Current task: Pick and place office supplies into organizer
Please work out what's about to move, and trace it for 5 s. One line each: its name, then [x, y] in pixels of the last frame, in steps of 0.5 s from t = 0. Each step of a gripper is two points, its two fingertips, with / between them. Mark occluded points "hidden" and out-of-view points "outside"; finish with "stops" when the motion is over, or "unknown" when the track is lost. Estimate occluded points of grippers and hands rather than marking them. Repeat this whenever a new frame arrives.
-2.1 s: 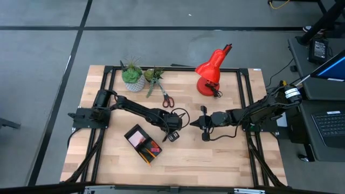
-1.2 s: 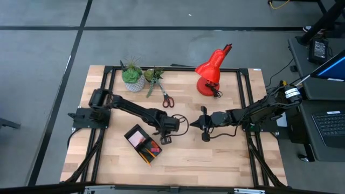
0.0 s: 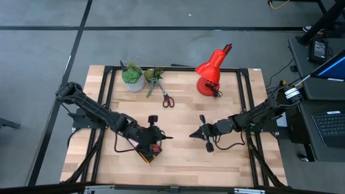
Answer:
robot's left gripper: [166, 137]/[165, 138] [154, 141]/[154, 141] [148, 150]/[147, 151] [150, 150]/[150, 151] [150, 148]/[150, 149] [149, 148]/[149, 149] [150, 147]/[149, 150] [151, 145]/[149, 149] [159, 134]/[158, 138] [167, 115]/[167, 119] [167, 107]/[167, 111]
robot's right gripper: [190, 137]/[190, 137] [189, 138]/[189, 138] [188, 137]/[188, 137] [188, 135]/[188, 135] [188, 135]/[188, 135] [188, 135]/[188, 135] [188, 135]/[188, 135] [188, 135]/[188, 135] [188, 135]/[188, 135] [188, 135]/[188, 135] [186, 122]/[186, 122]

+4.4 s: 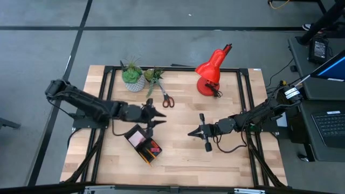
robot's left gripper: [166, 118]/[166, 122] [166, 108]/[167, 112] [164, 110]/[163, 113] [168, 103]/[168, 107] [168, 99]/[166, 103] [169, 99]/[166, 103] [169, 98]/[166, 101] [171, 101]/[168, 103] stops
robot's right gripper: [188, 135]/[188, 135] [186, 125]/[186, 125] [187, 122]/[187, 122] [187, 123]/[187, 123] [187, 123]/[187, 123] [187, 123]/[187, 123] stops

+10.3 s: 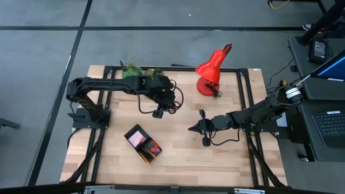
red-handled scissors: [167, 106] [163, 115] [158, 124] [151, 132] [144, 138] [145, 142] [145, 146] [146, 148] [146, 150] [148, 149] [150, 150]
robot's left gripper: [174, 106]/[173, 108] [177, 119]/[176, 121] [171, 122]/[170, 125] [158, 131]/[158, 134] [149, 139]/[150, 142] [148, 143]/[149, 146] [149, 146]/[151, 149] [147, 147]/[148, 150] [147, 147]/[149, 152] [151, 147]/[153, 152] [156, 146]/[157, 152]
robot's right gripper: [188, 130]/[188, 130] [191, 136]/[191, 136] [193, 143]/[193, 143] stops

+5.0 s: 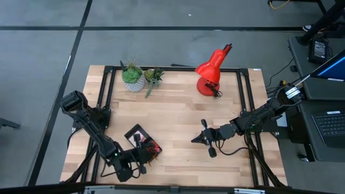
robot's left gripper: [156, 146]/[157, 152] [154, 149]/[154, 155] [147, 143]/[147, 150] [143, 131]/[143, 131] [140, 121]/[140, 121] [128, 110]/[128, 111] [134, 114]/[134, 114] [136, 108]/[136, 108] [137, 104]/[137, 104] stops
robot's right gripper: [192, 142]/[192, 142] [192, 142]/[192, 142] [191, 142]/[191, 142] [189, 135]/[189, 135] [184, 126]/[184, 126] [198, 115]/[198, 115] [202, 119]/[202, 119] [202, 120]/[202, 120] [206, 117]/[206, 117] stops

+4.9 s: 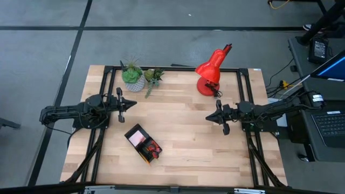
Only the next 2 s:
robot's right gripper: [206, 119]/[206, 118] [211, 119]/[210, 118] [219, 120]/[219, 119] stops

